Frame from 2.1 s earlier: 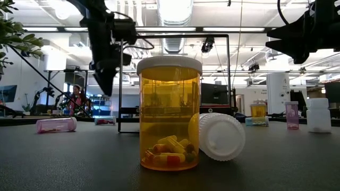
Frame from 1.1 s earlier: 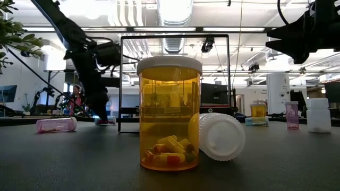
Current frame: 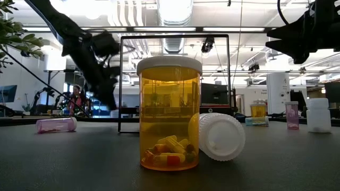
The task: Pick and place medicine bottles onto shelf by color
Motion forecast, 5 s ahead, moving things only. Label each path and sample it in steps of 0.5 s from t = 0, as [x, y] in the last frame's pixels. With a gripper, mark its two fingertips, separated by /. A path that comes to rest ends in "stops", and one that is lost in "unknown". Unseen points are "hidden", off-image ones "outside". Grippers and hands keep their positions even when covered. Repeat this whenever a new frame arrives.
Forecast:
translucent bottle with red pills: [112, 109] [135, 57] [150, 26] [162, 14] [165, 9] [167, 5] [164, 2] [163, 2] [167, 3] [175, 6] [181, 9]
robot's left gripper: [112, 107]/[114, 107] [133, 53]/[135, 51] [151, 28]/[153, 25] [165, 18]/[166, 13] [168, 10]/[168, 4] [169, 11]/[168, 4] [167, 2]/outside [166, 1]/outside [175, 9]/[174, 1] [178, 13]/[177, 5] [179, 13]/[178, 6]
robot's right gripper: [265, 42]/[265, 49] [265, 37]/[265, 45] outside/[276, 15] outside outside outside outside outside outside/[189, 5] outside/[183, 13] [177, 3]/[179, 17]

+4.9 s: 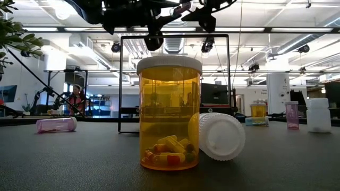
translucent bottle with red pills: [181, 8] [180, 12] [181, 13] [190, 22] [190, 52] [182, 75] [178, 85] [177, 93] stops
robot's left gripper: [179, 13]/[178, 6] [178, 15]/[177, 7] [178, 16]/[177, 5] [176, 27]/[174, 13] [161, 43]/[161, 30] [147, 6]/outside outside outside stops
robot's right gripper: [179, 2]/[180, 17] [177, 5]/[177, 13] [177, 4]/[178, 12] [187, 16]/[188, 23] [183, 52]/[187, 57] [172, 77]/[177, 81] [172, 83]/[177, 84] [170, 94]/[175, 94] [170, 97]/[175, 97] [169, 98]/[175, 99] [167, 87]/[177, 88]

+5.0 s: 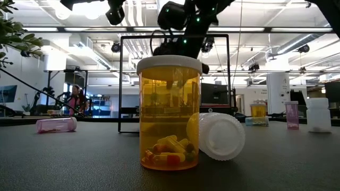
pink pill bottle: [292, 115] [292, 115] [292, 115] [292, 115] [288, 115] [280, 115] [265, 104] [249, 90] [227, 80] [198, 79] [178, 84]
robot's left gripper: outside outside outside outside outside [146, 6]/outside [146, 7]/outside [146, 7]/outside [146, 7]/outside outside outside
robot's right gripper: [167, 87]/[177, 88] [198, 62]/[208, 67] [256, 66]/[267, 65] [278, 90]/[290, 88] [279, 106]/[293, 106] [271, 108]/[284, 109] [267, 108]/[277, 109] [257, 98]/[265, 100] [217, 69]/[224, 72] [191, 71]/[197, 74] [174, 76]/[182, 78]

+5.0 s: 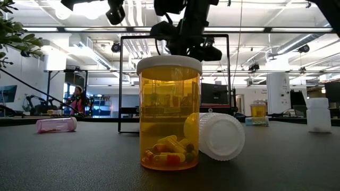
pink pill bottle: [178, 84] [176, 91] [175, 93] stops
robot's left gripper: outside outside outside outside outside outside outside [102, 34]/[107, 20] [52, 63]/[64, 57] [43, 91]/[51, 90] [50, 106]/[57, 106]
robot's right gripper: [174, 76]/[182, 78] [171, 83]/[178, 85] [170, 86]/[178, 89] [169, 88]/[177, 90] [168, 88]/[176, 90] [166, 87]/[177, 90] [169, 52]/[178, 59] [199, 26]/[205, 30] [215, 29]/[220, 30] stops

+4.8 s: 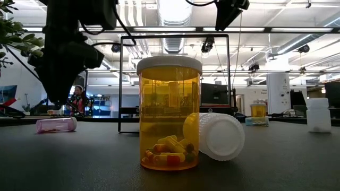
pink pill bottle: [56, 125] [56, 125] [61, 124] [72, 109] [94, 73] hidden hidden hidden hidden hidden [198, 19]
robot's left gripper: [51, 100]/[59, 99] [43, 118]/[50, 118] [37, 127]/[41, 127] [52, 115]/[56, 114] [81, 82]/[86, 79] [137, 8]/[139, 0] outside outside outside outside outside
robot's right gripper: [216, 30]/[220, 30] [218, 31]/[222, 31] [217, 31]/[222, 31] [217, 31]/[221, 31] [213, 29]/[217, 29] outside outside outside outside outside outside/[191, 3]

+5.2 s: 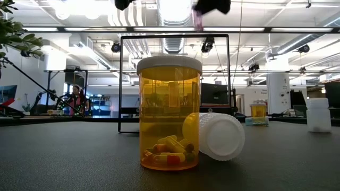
pink pill bottle: [198, 19] [202, 58] [204, 79] [202, 88] [199, 90] [199, 93] [196, 94] [195, 94] stops
robot's right gripper: [194, 12]/[196, 16] [199, 51]/[199, 54] [202, 69]/[201, 71] [195, 79]/[195, 81] [199, 85]/[198, 86] [198, 82]/[197, 83] [194, 89]/[192, 90] [194, 89]/[193, 91] [201, 90]/[199, 92] [229, 73]/[226, 77] [257, 74]/[256, 78]

